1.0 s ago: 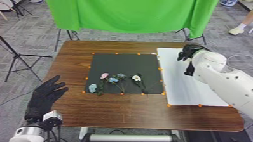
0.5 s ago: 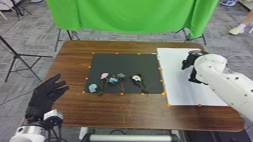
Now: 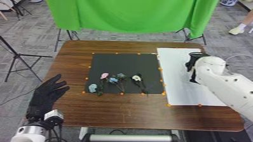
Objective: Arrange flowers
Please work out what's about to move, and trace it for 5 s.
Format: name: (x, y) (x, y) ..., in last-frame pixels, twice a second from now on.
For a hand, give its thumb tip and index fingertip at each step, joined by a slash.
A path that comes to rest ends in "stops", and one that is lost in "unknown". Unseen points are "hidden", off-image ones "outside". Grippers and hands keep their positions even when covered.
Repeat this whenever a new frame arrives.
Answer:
large white flower: (191, 74) (191, 74) (183, 70) (165, 74) (153, 77) (151, 80) (151, 82) stops
right hand: (188, 71)/(187, 65) (189, 73)/(188, 68) (181, 70)/(179, 65) (164, 75)/(162, 70) (153, 78)/(152, 73) (151, 81)/(149, 76) (147, 83)/(151, 77) (147, 84)/(152, 78) (145, 84)/(152, 77) (145, 80)/(153, 72) (154, 68)/(161, 62)

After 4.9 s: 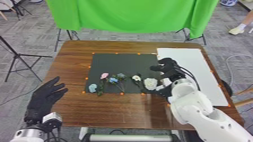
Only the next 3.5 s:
left hand: (67, 90)/(64, 84) (63, 88)/(59, 82) (57, 85)/(52, 80) (53, 83)/(48, 78) stops
right hand: (151, 68)/(159, 62) (170, 69)/(172, 62) (180, 73)/(180, 69) (187, 76)/(185, 73) (186, 76)/(185, 73) (186, 76)/(184, 73) stops

